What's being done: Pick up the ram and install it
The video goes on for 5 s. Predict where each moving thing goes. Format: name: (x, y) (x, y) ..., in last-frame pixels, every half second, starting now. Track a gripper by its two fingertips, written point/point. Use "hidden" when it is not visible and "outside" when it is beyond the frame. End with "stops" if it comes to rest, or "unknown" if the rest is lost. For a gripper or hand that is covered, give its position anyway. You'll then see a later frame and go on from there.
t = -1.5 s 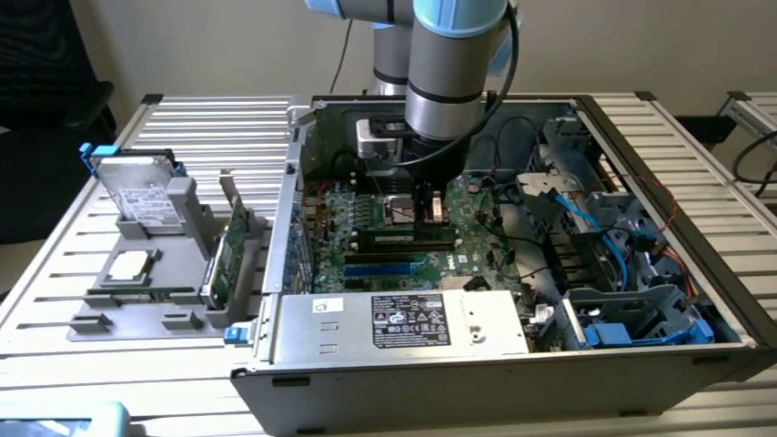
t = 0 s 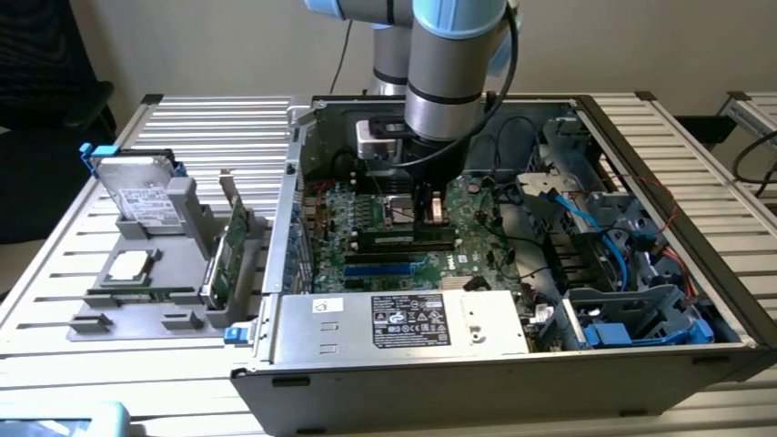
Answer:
gripper: (420, 236)/(420, 237) (419, 236)/(420, 237) (419, 236)/(420, 238) (419, 236)/(420, 238) (419, 236)/(419, 238) (418, 233)/(420, 241) (419, 229)/(422, 239) (425, 226)/(427, 236) (430, 223)/(432, 233) stops

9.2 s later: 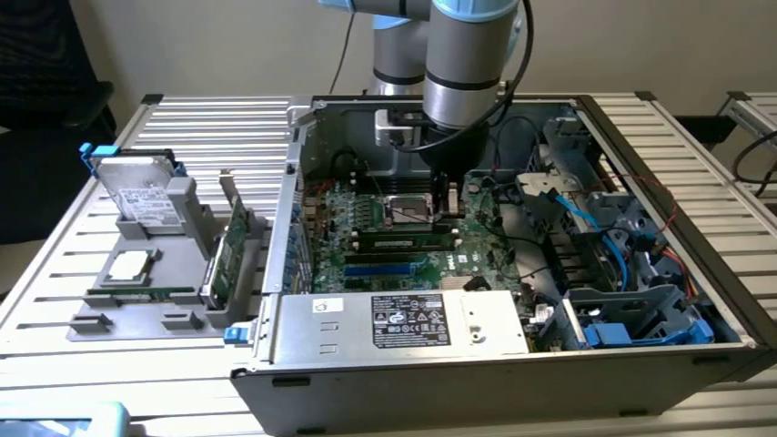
gripper: (439, 232)/(439, 232) (439, 232)/(439, 232) (439, 232)/(439, 233) (439, 233)/(439, 234) (439, 235)/(439, 235) (438, 236)/(439, 236) (435, 233)/(435, 234) (425, 232)/(425, 232) (414, 232)/(414, 232) (403, 232)/(403, 233) (394, 232)/(394, 233)

